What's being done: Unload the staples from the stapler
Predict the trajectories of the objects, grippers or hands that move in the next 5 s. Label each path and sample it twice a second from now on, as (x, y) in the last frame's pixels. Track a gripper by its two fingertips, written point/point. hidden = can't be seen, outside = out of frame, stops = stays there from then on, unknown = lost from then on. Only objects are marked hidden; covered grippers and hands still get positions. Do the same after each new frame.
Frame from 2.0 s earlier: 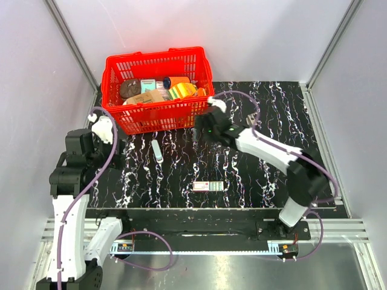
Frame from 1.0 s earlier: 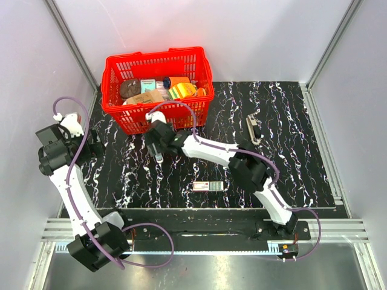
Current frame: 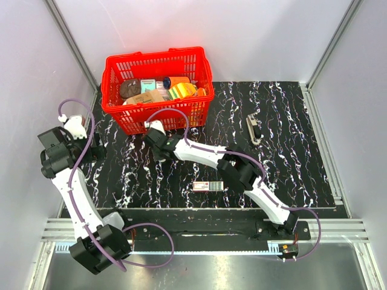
light blue stapler: (158, 151) (159, 153) (158, 152) (155, 147) (155, 150) (157, 156) (162, 166) (162, 166) (167, 170) (163, 176) (163, 176)
robot's left gripper: (83, 153)/(106, 150) (119, 153)/(137, 159) (143, 153)/(155, 164) (145, 156)/(155, 166) (148, 163)/(149, 164) (142, 167)/(143, 168) (140, 164)/(141, 165) (144, 155)/(151, 166) (131, 140)/(146, 150) (130, 141)/(147, 148) (134, 139)/(151, 146)
robot's right gripper: (158, 156)/(164, 153) (160, 159)/(167, 157) (155, 156)/(162, 157) (150, 153)/(156, 155) (151, 157)/(157, 159) (153, 168)/(159, 168) (164, 180)/(170, 177) (163, 168)/(169, 165) (172, 179)/(178, 176) (163, 184)/(171, 179) (161, 182)/(181, 172)

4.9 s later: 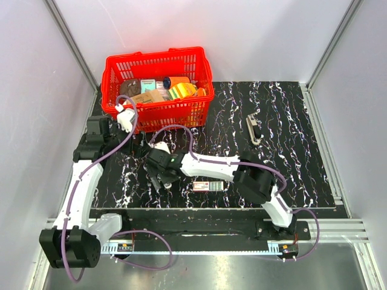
beige and black stapler: (254, 129) (254, 129) (254, 129) (254, 129) (253, 129) (238, 137) (213, 144) (206, 143) (206, 144) (209, 148) (212, 158)
robot's left gripper: (134, 140)/(151, 148) (140, 134)/(157, 143) (145, 135)/(162, 145) (146, 135)/(163, 146) (146, 135)/(163, 146) (162, 138)/(176, 151) (186, 148)/(197, 161) (192, 154)/(201, 165) (198, 160)/(201, 165) (188, 156)/(189, 157) (184, 146)/(184, 148)
robot's right gripper: (159, 185)/(178, 175) (224, 121)/(246, 123) (242, 130)/(261, 132) (247, 126)/(266, 128) (252, 129)/(261, 130) (238, 136)/(244, 138) (210, 145)/(216, 147) (205, 147)/(210, 149) (204, 148)/(209, 150) (203, 160)/(209, 162) (211, 170)/(217, 169)

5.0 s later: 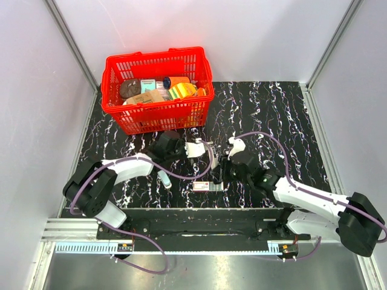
beige and black stapler: (212, 158) (219, 157) (235, 146) stops
robot's left gripper: (183, 146)/(184, 147) (185, 142)/(185, 144) (188, 148)/(192, 156) (177, 147)/(181, 155) (178, 155)/(181, 164) (177, 163)/(179, 171) (183, 165)/(183, 168) (185, 160)/(186, 164) (180, 165)/(181, 170) (180, 166)/(180, 168) (185, 168)/(185, 168)
robot's right gripper: (211, 172)/(218, 170) (214, 172)/(221, 171) (237, 135)/(245, 136) (235, 139)/(242, 140) (230, 137)/(246, 140) (232, 133)/(247, 136) (235, 135)/(243, 136) (234, 135)/(244, 137) (235, 134)/(245, 136) (237, 135)/(244, 136) (238, 135)/(242, 136)

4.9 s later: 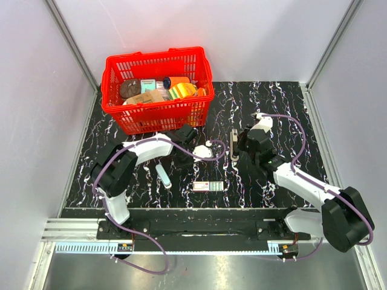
strip of staples: hidden hidden hidden (205, 136) (206, 131) (207, 127) (207, 127) (207, 127) (206, 127) (208, 133) hidden
robot's left gripper: (184, 168)/(184, 168) (196, 167)/(196, 167) (202, 161)/(202, 161) (204, 132)/(204, 132) (209, 123)/(209, 123) (209, 119)/(209, 119) (209, 121)/(209, 121) (209, 121)/(209, 121) (209, 121)/(209, 121) (197, 114)/(198, 114) (173, 135)/(178, 137)
robot's right gripper: (238, 135)/(242, 136) (239, 135)/(242, 135) (239, 135)/(242, 135) (234, 130)/(240, 131) (223, 130)/(229, 130) (218, 127)/(224, 127) (211, 127)/(214, 126) (207, 127)/(209, 126) (207, 126)/(208, 126) (207, 133)/(210, 133) (205, 174)/(209, 174)

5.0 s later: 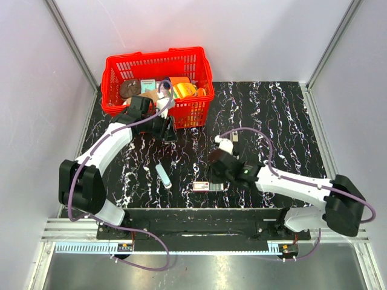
strip of staples: (174, 163) (174, 163) (174, 163) (174, 163) (174, 163) (174, 163) (174, 163) (174, 163) (174, 163) (177, 164) (184, 166)
robot's left gripper: (173, 136)/(177, 139) (173, 144)/(177, 148) (174, 145)/(178, 148) (174, 145)/(178, 148) (174, 145)/(178, 148) (175, 145)/(179, 149) (175, 145)/(179, 149) (175, 145)/(179, 149) (173, 146)/(177, 150) (165, 154)/(170, 158) (172, 162)/(176, 166)
robot's right gripper: (206, 176)/(209, 175) (210, 183)/(214, 183) (211, 185)/(215, 185) (212, 186)/(215, 185) (211, 184)/(215, 184) (211, 184)/(214, 184) (210, 184)/(214, 184) (208, 184)/(215, 183) (209, 178)/(213, 178) (211, 171)/(220, 171) (212, 169)/(222, 169)

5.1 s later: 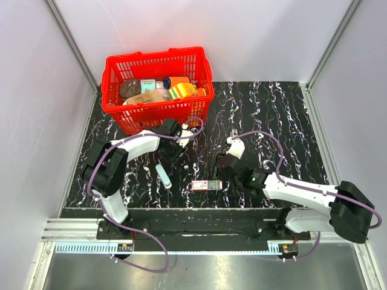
strip of staples: (186, 167) (189, 169) (189, 169) hidden hidden hidden hidden hidden (203, 134) (202, 130) (201, 130)
robot's left gripper: (172, 162)/(177, 166) (177, 160)/(181, 164) (188, 159)/(191, 170) (188, 161)/(190, 170) (189, 162)/(190, 169) (189, 162)/(191, 169) (190, 165)/(190, 166) (201, 146)/(202, 148) (205, 128)/(205, 128) (205, 125)/(205, 125) (205, 125)/(204, 125)
robot's right gripper: (211, 168)/(222, 168) (212, 168)/(223, 168) (213, 167)/(225, 167) (216, 165)/(227, 166) (217, 165)/(226, 166) (217, 165)/(226, 166) (217, 165)/(226, 166) (215, 157)/(225, 158) (205, 139)/(216, 138) (203, 132)/(210, 130) (199, 130)/(205, 130)

